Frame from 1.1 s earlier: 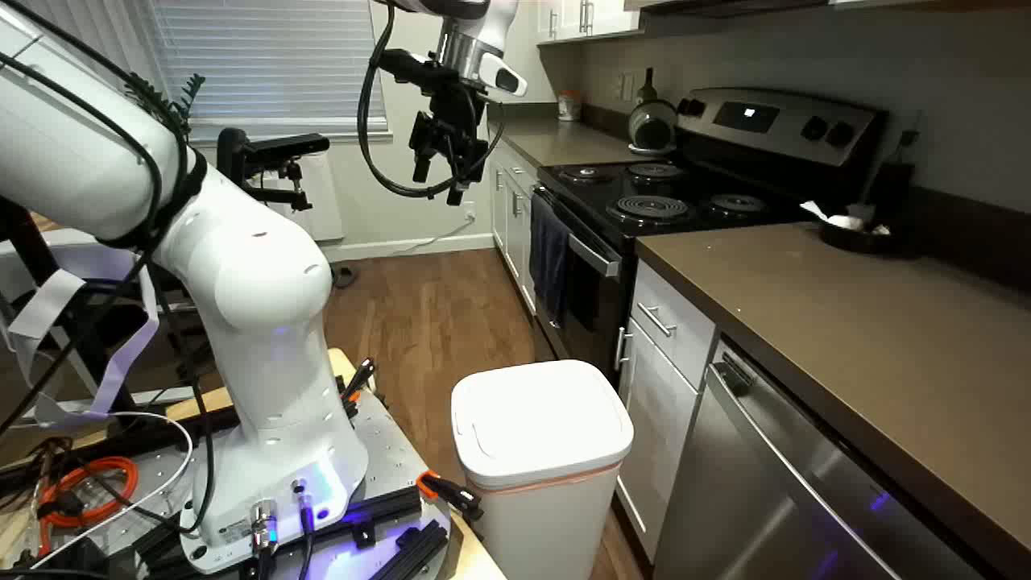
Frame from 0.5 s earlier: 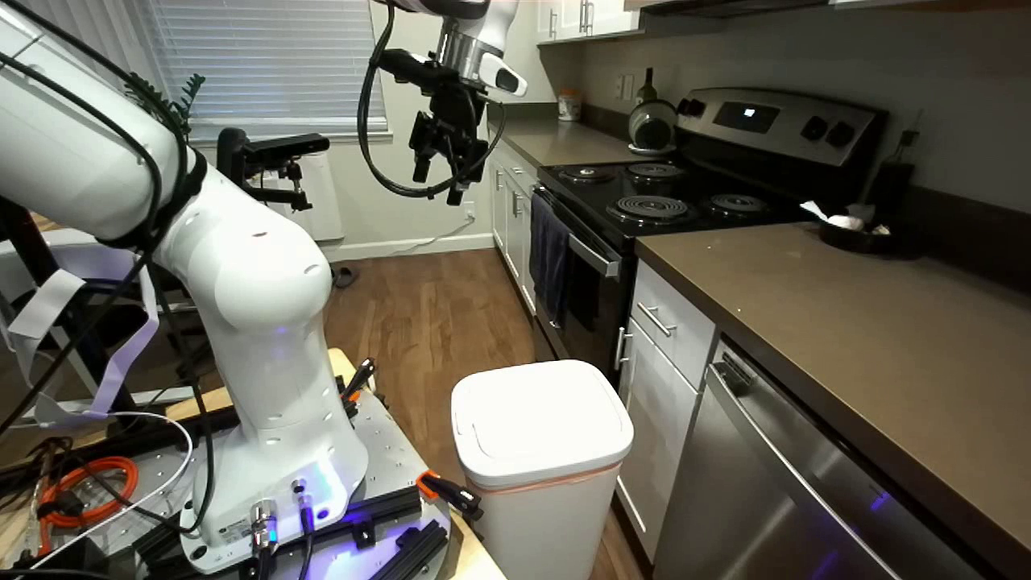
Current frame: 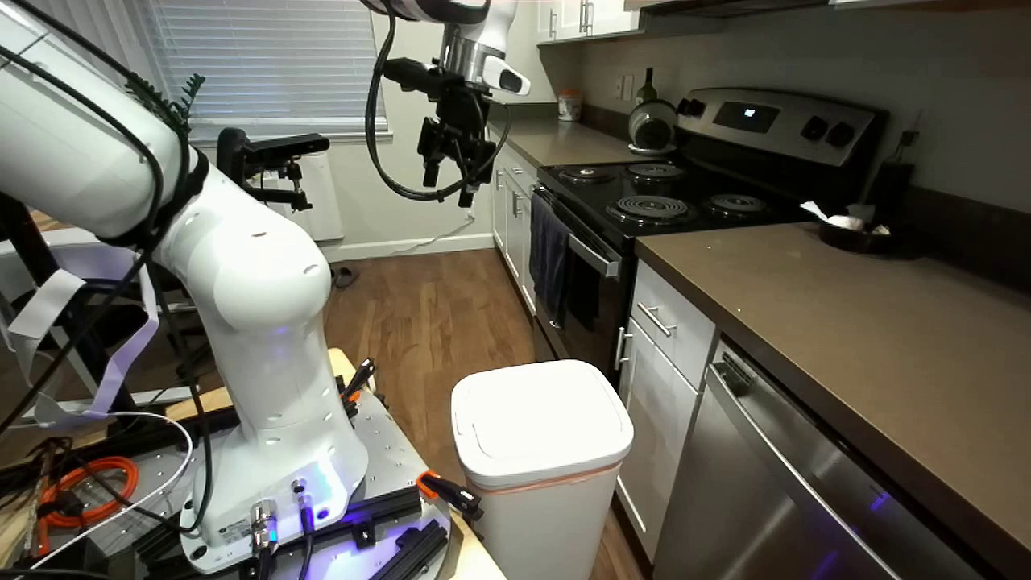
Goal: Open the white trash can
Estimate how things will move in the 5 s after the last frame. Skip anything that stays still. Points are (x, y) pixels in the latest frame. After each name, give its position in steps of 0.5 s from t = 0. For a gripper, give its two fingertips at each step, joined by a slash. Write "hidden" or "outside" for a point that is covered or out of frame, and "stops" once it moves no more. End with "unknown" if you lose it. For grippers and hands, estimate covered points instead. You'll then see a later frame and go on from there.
gripper: (463, 207)/(432, 189) (516, 220)/(482, 208) (557, 262)/(522, 249) (565, 305)/(535, 291) (554, 330)/(527, 316) (521, 348)/(509, 338) (501, 360)/(489, 348) (492, 362)/(488, 357) (479, 372)/(478, 370) (474, 386)/(473, 384) (471, 394)/(470, 392)

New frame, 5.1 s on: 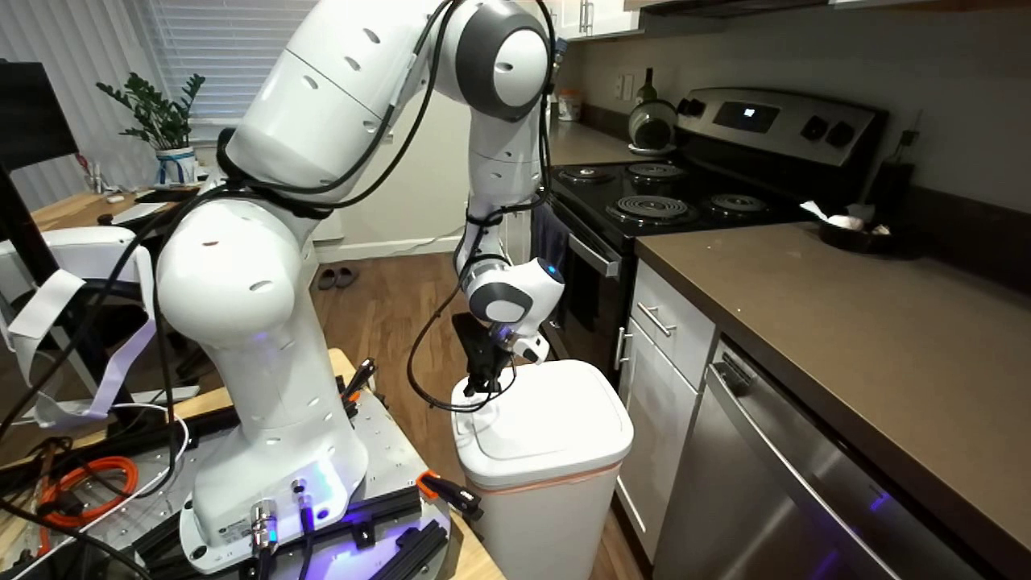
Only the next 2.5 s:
white trash can lid: (541, 412) (541, 412) (541, 412) (548, 402) (554, 392) (561, 382)
gripper: (468, 395)/(467, 393) (454, 402)/(454, 400) (456, 419)/(455, 417) (458, 427)/(458, 425) (453, 417)/(453, 415) (439, 393)/(438, 391)

